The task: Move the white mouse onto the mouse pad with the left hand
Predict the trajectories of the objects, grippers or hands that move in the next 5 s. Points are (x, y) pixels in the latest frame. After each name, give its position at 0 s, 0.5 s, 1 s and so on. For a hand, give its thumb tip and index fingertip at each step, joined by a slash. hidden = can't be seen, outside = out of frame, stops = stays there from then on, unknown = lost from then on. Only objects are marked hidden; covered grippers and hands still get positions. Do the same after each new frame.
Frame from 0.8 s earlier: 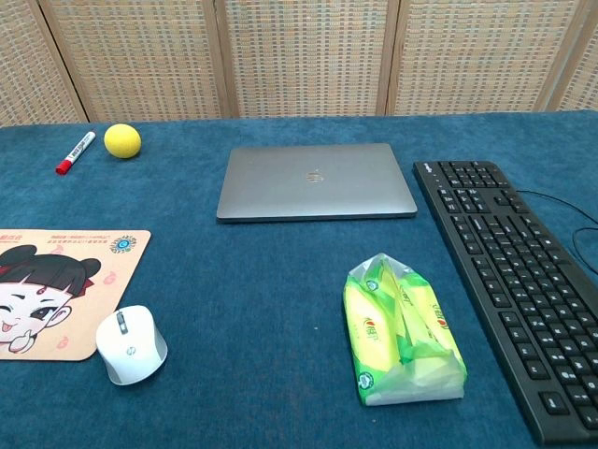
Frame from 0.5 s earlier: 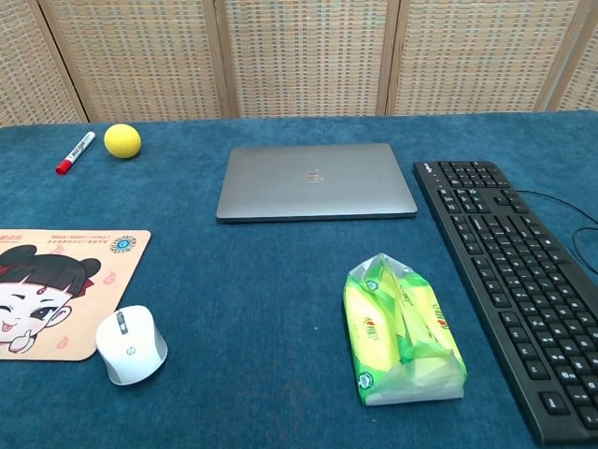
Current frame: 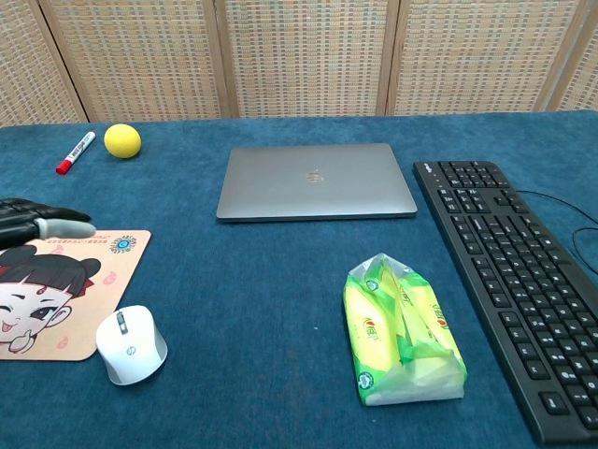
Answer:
white computer mouse: (132, 344) (132, 344) (132, 344) (128, 330) (96, 298) (45, 284) (20, 281) (12, 281) (27, 284) (36, 285) (36, 285)
left five-fingered robot hand: (0, 309)/(94, 230) (51, 355)/(156, 276) (92, 376)/(176, 320) (106, 364)/(166, 323) (71, 328)/(127, 297) (13, 305)/(71, 288) (5, 301)/(49, 286) (0, 299)/(39, 287) (0, 301)/(62, 286) (0, 225)/(83, 183) (0, 108)/(74, 38)

